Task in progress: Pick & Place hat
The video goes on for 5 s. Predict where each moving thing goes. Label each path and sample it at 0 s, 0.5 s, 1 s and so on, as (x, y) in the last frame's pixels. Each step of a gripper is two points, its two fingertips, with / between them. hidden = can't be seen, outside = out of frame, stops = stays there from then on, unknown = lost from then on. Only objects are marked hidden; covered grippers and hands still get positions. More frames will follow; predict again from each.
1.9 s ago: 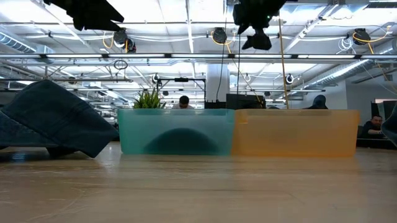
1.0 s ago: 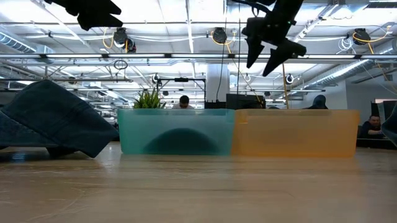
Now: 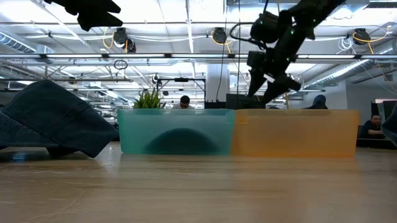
dark gray baseball cap: hidden hidden hidden hidden (262, 105) (263, 86) (264, 78) (262, 68) (260, 58) (255, 48) (236, 34)
orange translucent plastic bin: (295, 133) (295, 133) (296, 133) (297, 133) (300, 133) (305, 133) stops
robot's left gripper: (124, 24)/(123, 12) (124, 23)/(123, 12) (124, 23)/(123, 12) (124, 23)/(123, 13) (125, 21)/(124, 11) (126, 17)/(125, 6) (127, 16)/(127, 4) (128, 20)/(130, 8) (128, 18)/(131, 5) (144, 21)/(148, 9) (164, 27)/(169, 15)
robot's right gripper: (262, 99)/(252, 92) (263, 107)/(256, 100) (260, 117)/(254, 111) (255, 112)/(255, 111) (248, 75)/(248, 75) (250, 54)/(250, 54) (256, 49)/(256, 49) (259, 47)/(259, 47) (257, 42)/(257, 42) (252, 18)/(252, 18) (233, 2)/(233, 2)

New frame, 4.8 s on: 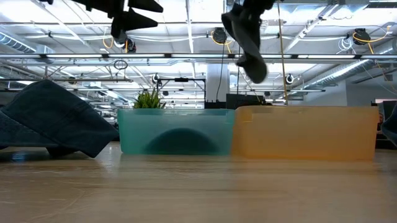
dark gray baseball cap: (246, 42) (222, 24) (208, 22) (204, 20) (203, 20) (202, 18) (193, 10) (180, 4) (158, 1) hidden hidden
robot's left gripper: (158, 23)/(163, 10) (173, 25)/(179, 13) (175, 19)/(181, 5) (190, 15)/(197, 0) (200, 22)/(209, 10) (203, 20)/(204, 19) (194, 12)/(194, 12) (168, 7)/(168, 7) outside outside outside
robot's right gripper: (241, 12)/(241, 12) outside outside outside outside outside outside (222, 23)/(234, 12) (216, 52)/(228, 46) (207, 55)/(213, 59) outside/(206, 14)

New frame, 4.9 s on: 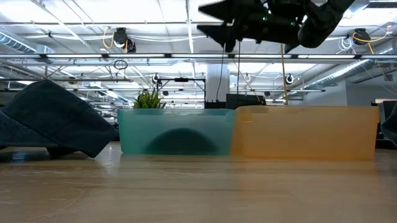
dark gray baseball cap: hidden hidden hidden hidden (195, 0) (203, 0) (216, 11) (220, 42) (218, 44) (211, 50) (210, 47)
robot's left gripper: outside outside outside outside outside outside (151, 5)/outside (155, 27)/(149, 6) (168, 26)/(163, 4) (181, 25)/(177, 4) (180, 27)/(178, 12)
robot's right gripper: (208, 7)/(205, 23) outside/(207, 8) outside outside outside outside (244, 13)/(244, 13) (252, 33)/(252, 34) (251, 36)/(251, 36) (247, 41)/(247, 41) (246, 38)/(246, 38)

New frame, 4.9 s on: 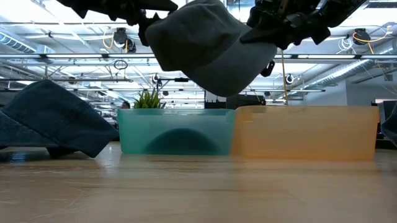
dark gray baseball cap: (210, 48) (210, 44) (201, 33) (151, 20) (123, 12) (132, 13) (150, 23) (163, 38) (172, 54) (175, 67) (184, 88)
robot's left gripper: (180, 28)/(178, 10) (179, 19)/(178, 17) outside outside outside outside outside outside (176, 6)/(175, 6) (180, 13)/(179, 12) (192, 51)/(191, 51)
robot's right gripper: (246, 39)/(246, 39) (245, 37)/(245, 37) (244, 33)/(242, 39) (255, 5)/(249, 17) outside outside/(257, 2) (255, 10)/(257, 13) stops

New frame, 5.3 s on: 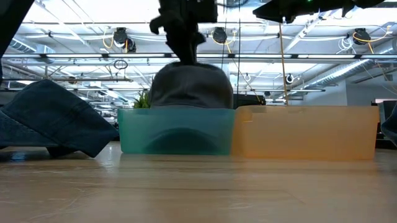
dark gray baseball cap: (190, 102) (189, 116) (189, 116) (189, 117) (188, 119) (186, 125) stops
robot's left gripper: (193, 70)/(192, 70) (185, 98)/(184, 99) (190, 76)/(190, 74) (191, 73)/(187, 70) (192, 98)/(192, 99) (184, 126)/(185, 127) (188, 117)/(189, 118) (186, 78)/(189, 78) (172, 47)/(173, 37) (148, 24)/(149, 5) (113, 35)/(123, 1)
robot's right gripper: (255, 12)/(257, 14) (255, 12)/(257, 14) (255, 13)/(257, 15) (255, 18)/(257, 20) (255, 20)/(257, 22) (255, 31)/(257, 32) (255, 26)/(257, 28) (255, 26)/(257, 29) (256, 36)/(259, 41) (255, 26)/(255, 33) (255, 23)/(256, 34)

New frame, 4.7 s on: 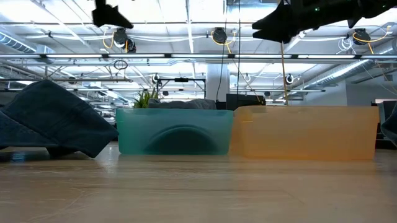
robot's left gripper: (134, 27)/(137, 1) (92, 34)/outside (42, 28)/(71, 12) (15, 6)/outside outside outside outside outside outside outside outside
robot's right gripper: (255, 25)/(255, 33) (255, 22)/(256, 35) (256, 13)/(254, 28) (256, 12)/(254, 27) (256, 12)/(254, 27) (256, 11)/(254, 27) (256, 12)/(254, 27) (257, 11)/(254, 26) (259, 7)/(254, 23) stops

